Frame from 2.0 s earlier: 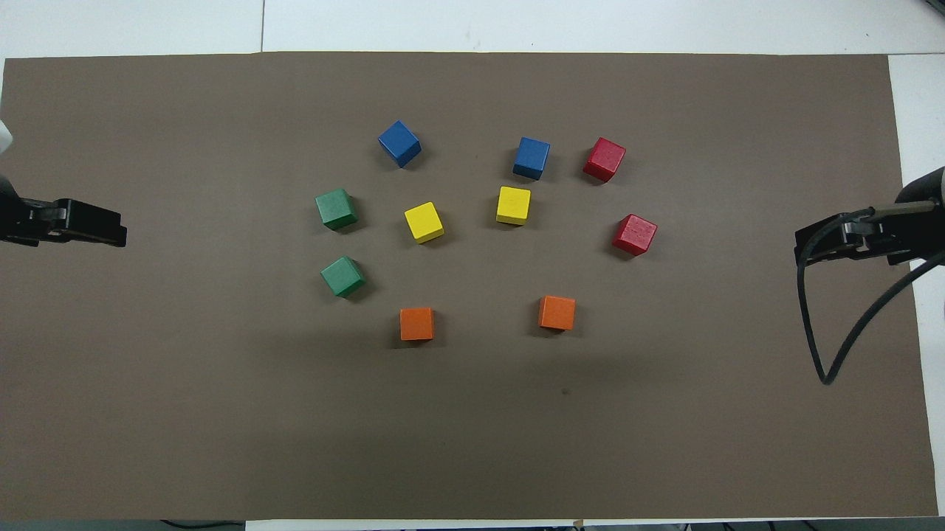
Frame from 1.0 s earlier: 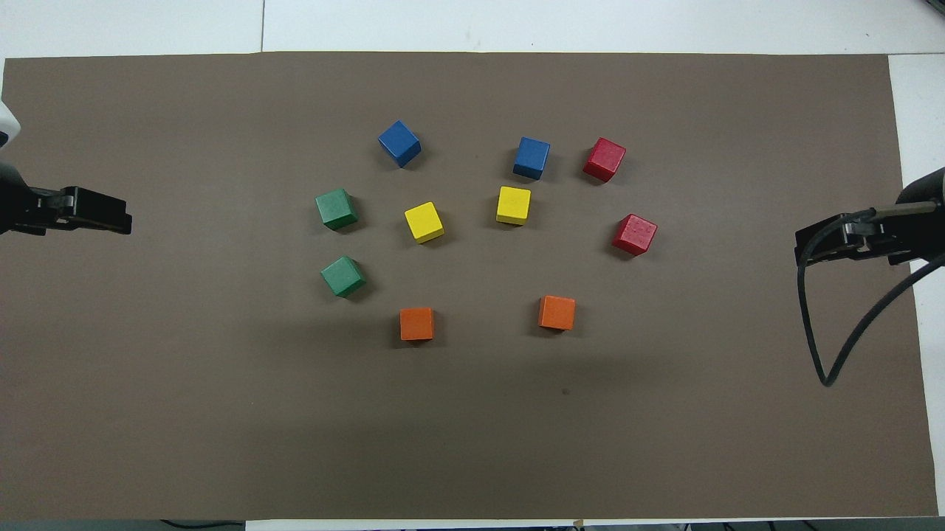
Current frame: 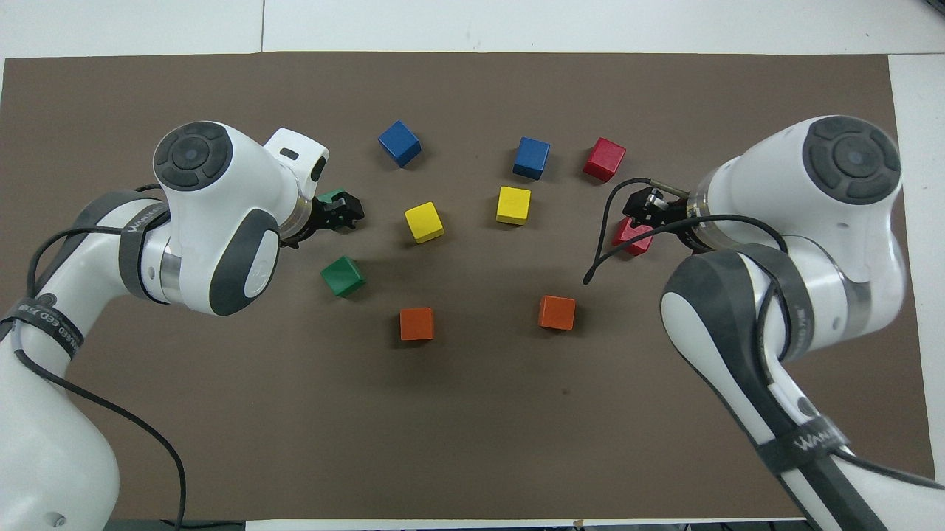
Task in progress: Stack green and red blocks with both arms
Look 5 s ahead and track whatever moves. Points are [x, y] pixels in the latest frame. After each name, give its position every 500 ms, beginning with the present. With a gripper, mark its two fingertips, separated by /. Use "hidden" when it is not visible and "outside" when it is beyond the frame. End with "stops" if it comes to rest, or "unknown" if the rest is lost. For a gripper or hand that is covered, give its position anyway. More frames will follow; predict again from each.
green block: [343, 276] [343, 276] [344, 279] [299, 272] [181, 253] [161, 248] [168, 248] stops
red block: [635, 235] [635, 235] [635, 235] [634, 234] [631, 231] [643, 229] [707, 223] [731, 215] [727, 212] [727, 212] hidden
robot's left gripper: [347, 220]/[295, 238] [360, 246]/[311, 266] [364, 262]/[317, 282] [321, 263]/[292, 273] [180, 249]/[148, 249] [178, 245]/[148, 242] [181, 246]/[150, 243] [176, 222]/[123, 224] [267, 166]/[212, 186] [332, 174]/[281, 192] [344, 174]/[298, 196]
robot's right gripper: [694, 251]/[638, 223] [659, 239]/[611, 211] [651, 244]/[605, 219] [654, 244]/[608, 219] [647, 246]/[608, 225] [640, 242]/[614, 229] [715, 229]/[684, 221] [738, 221]/[709, 218] [738, 217]/[708, 213] [752, 221]/[701, 217] [716, 200]/[658, 189]

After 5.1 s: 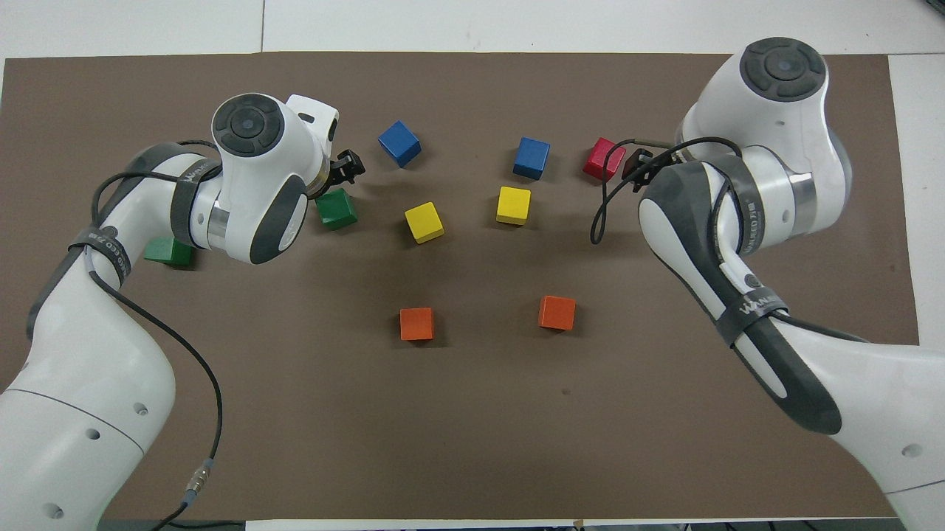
green block: [337, 209] [339, 209] [260, 216] [134, 239] [116, 241] [137, 242] [140, 243] [140, 244] [146, 245] stops
red block: [604, 159] hidden hidden hidden hidden hidden hidden hidden [739, 180] [742, 198] [743, 200]
robot's left gripper: [345, 176]/[299, 198] [355, 196]/[321, 212] [280, 204]/[248, 214] [136, 238]/[99, 241] [136, 234]/[105, 235] [163, 240]/[133, 238] [163, 242]/[133, 240] [163, 241]/[133, 239] [168, 242]/[137, 240] [173, 242]/[126, 239] [141, 242]/[82, 239]
robot's right gripper: [697, 200]/[640, 187] [645, 173]/[593, 154] [625, 160]/[577, 139] [621, 152]/[574, 132] [622, 156]/[576, 136] [622, 160]/[577, 141] [613, 158]/[586, 147] [675, 151]/[644, 145] [757, 185]/[724, 185] [759, 197]/[727, 196] [758, 197]/[726, 196]

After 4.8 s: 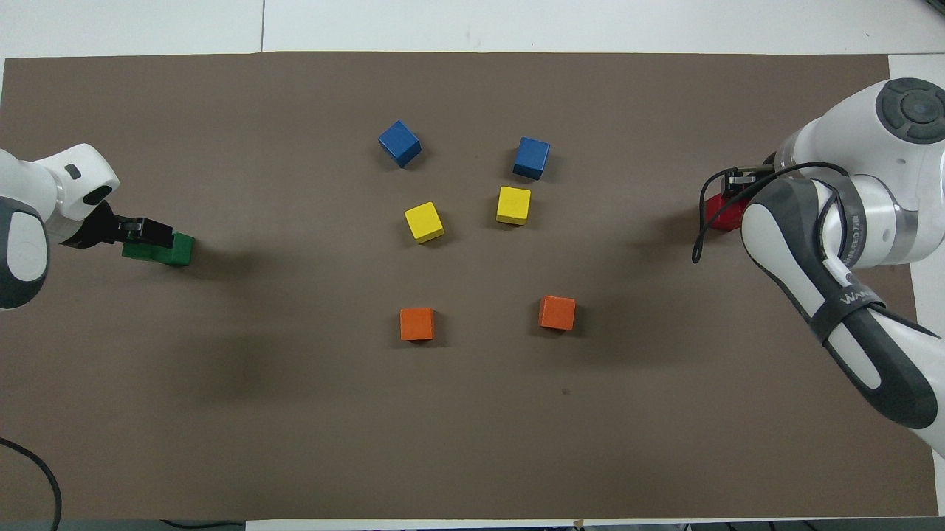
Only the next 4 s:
robot's left gripper: [167, 239]/[112, 235] [88, 253]/[17, 249] [98, 243]/[24, 243] [95, 232]/[17, 237] [92, 245]/[13, 251] [88, 245]/[9, 252] [104, 238]/[24, 244] stops
robot's right gripper: [762, 199]/[729, 198] [753, 198]/[722, 197] [767, 201]/[712, 199] [809, 209]/[739, 210] [840, 242]/[761, 243] [855, 263]/[774, 263] stops

